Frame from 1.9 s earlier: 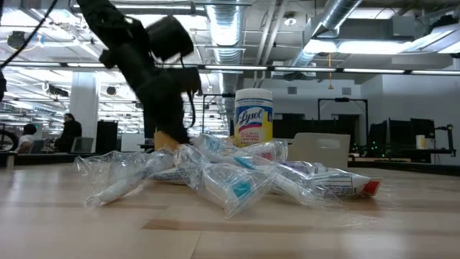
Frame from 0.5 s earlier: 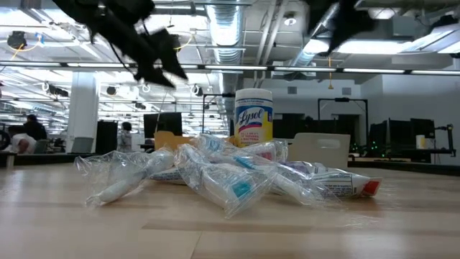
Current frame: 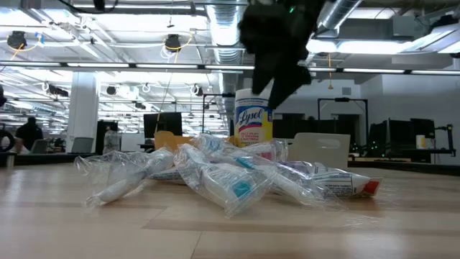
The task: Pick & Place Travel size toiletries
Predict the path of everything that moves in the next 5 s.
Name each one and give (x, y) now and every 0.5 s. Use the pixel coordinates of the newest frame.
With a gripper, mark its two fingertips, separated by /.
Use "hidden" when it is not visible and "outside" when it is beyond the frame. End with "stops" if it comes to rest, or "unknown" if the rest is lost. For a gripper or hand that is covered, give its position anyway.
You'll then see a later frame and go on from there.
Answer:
small white toothpaste tube: hidden hidden hidden hidden (210, 97) (218, 89) (202, 94) (195, 100) hidden hidden hidden
robot's left gripper: outside outside (111, 15)/(111, 15) (117, 45)/(117, 45) (119, 58)/(119, 58) (123, 66)/(123, 66) (124, 70)/(124, 70) (124, 70)/(124, 70) (126, 39)/(126, 39) (138, 30)/(137, 26) (213, 44)/(196, 22)
robot's right gripper: (256, 96)/(270, 110) (248, 142)/(263, 148) (256, 173)/(269, 172) (267, 177)/(270, 177) (217, 100)/(217, 100) (217, 92)/(218, 92) (202, 101)/(202, 101) (192, 105)/(197, 106) (202, 35)/(211, 44) outside outside

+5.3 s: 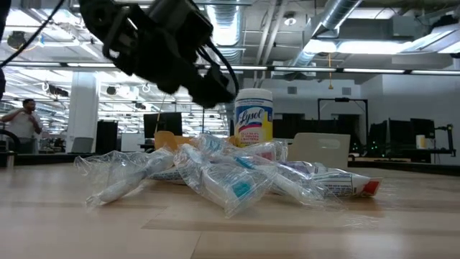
wrapped blue toothbrush: (262, 170) (271, 165) (281, 160) (276, 125) (262, 72) (249, 18) (247, 6) (264, 5) (317, 55) (307, 107) hidden
toothpaste tube with red end: (331, 183) (322, 180) (314, 177) (310, 176) stops
robot's left gripper: (230, 98)/(204, 81) (230, 146)/(204, 135) (226, 149)/(217, 146) (240, 83)/(236, 80) (233, 11)/(232, 9) (232, 11)/(231, 9) (232, 12)/(231, 10) (231, 13)/(230, 7) outside outside (206, 11)/outside
robot's right gripper: outside outside outside outside outside outside/(268, 2) (268, 8)/(270, 20) (284, 13)/(284, 13) (331, 56)/(331, 56) (307, 117)/(307, 117) (299, 128)/(308, 127)

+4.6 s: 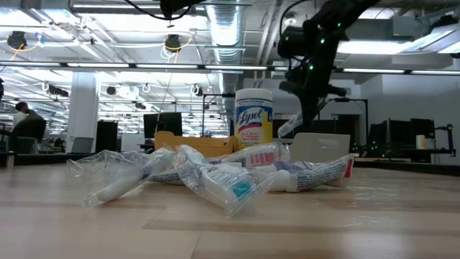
wrapped purple and white toothbrush: (125, 177) (125, 177) (125, 177) (125, 177) (125, 177) (138, 174) (153, 142) (166, 71) (195, 23) (202, 8) (211, 9)
wrapped red toothbrush: (240, 158) (240, 158) (240, 158) (240, 158) (240, 158) (228, 158) (207, 160) stops
wrapped teal toothbrush: (220, 181) (220, 181) (220, 181) (220, 181) (220, 181) (224, 184) (213, 187) (197, 186) stops
robot's left gripper: outside (201, 22)/(199, 6) (172, 94)/(151, 81) (133, 126)/(68, 130) (165, 140)/(103, 146) (154, 181)/(104, 188) (141, 177)/(136, 178) (192, 71)/(188, 71) (219, 1)/outside outside outside
robot's right gripper: (306, 123)/(307, 123) (298, 123)/(310, 123) (295, 80)/(309, 85) (296, 77)/(309, 82) (298, 78)/(311, 83) (298, 78)/(310, 83) (298, 78)/(310, 83) (287, 68)/(298, 77) outside/(250, 11) outside outside

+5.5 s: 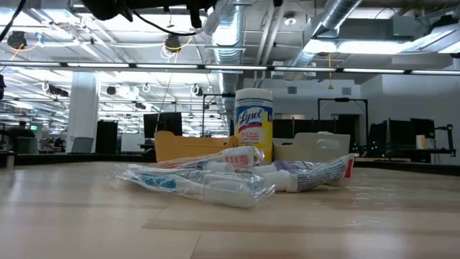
wrapped purple and white toothbrush: (220, 11) (220, 11) (231, 11) (259, 52) (288, 92) (310, 128) hidden hidden hidden hidden hidden
wrapped red toothbrush: (204, 160) (204, 160) (204, 160) (204, 160) (204, 160) (204, 160) (204, 160) (204, 160) (204, 160) (202, 160) (194, 157)
robot's left gripper: outside outside (241, 8)/outside (236, 28)/(244, 9) (235, 33)/(243, 15) (235, 33)/(243, 15) (204, 60)/(194, 43) (180, 139)/(163, 132) (156, 166)/(134, 165) (151, 182)/(133, 186) (146, 174)/(144, 175)
robot's right gripper: outside outside outside (289, 30)/(289, 30) (303, 97)/(304, 97) (301, 118)/(309, 117) (302, 75)/(316, 79) (305, 52)/(319, 60) (303, 55)/(318, 63) (303, 55)/(318, 63) (301, 52)/(314, 61)

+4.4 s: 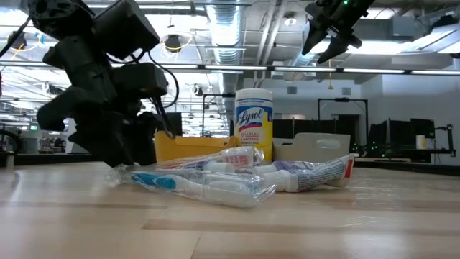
wrapped red toothbrush: (204, 160) (196, 157) (206, 76) (207, 9) (217, 4) (218, 3) hidden (299, 70) (311, 99) (321, 122) hidden
robot's left gripper: (153, 174)/(134, 178) (145, 178)/(143, 179) (185, 105)/(185, 104) (200, 4)/(200, 3) (220, 6)/(220, 4) (222, 6)/(222, 4) (221, 9)/(222, 4) (216, 28)/(223, 10) (216, 33)/(223, 15) (214, 42)/(222, 24) (212, 55)/(214, 35)
robot's right gripper: (303, 55)/(318, 63) (302, 53)/(316, 62) (282, 18)/(292, 36) outside/(253, 9) outside/(219, 2) outside outside (265, 30)/(265, 31) (301, 104)/(301, 104) (307, 125)/(309, 125) (301, 115)/(312, 115)

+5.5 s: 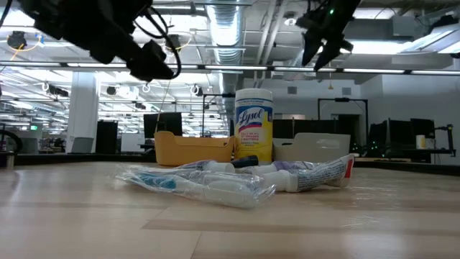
wrapped teal toothbrush: (197, 186) (197, 186) (196, 186) (202, 182) (218, 64) hidden hidden hidden hidden hidden (288, 73)
robot's left gripper: (172, 74)/(142, 53) (159, 146)/(121, 139) (143, 180)/(122, 179) (134, 180)/(131, 180) (166, 88)/(165, 87) outside outside outside outside (223, 2)/outside (222, 11)/outside
robot's right gripper: (303, 67)/(314, 71) (307, 58)/(317, 63) (307, 58)/(317, 63) (306, 58)/(315, 62) (295, 46)/(302, 54) outside/(263, 2) outside outside outside outside (286, 82)/(287, 82)

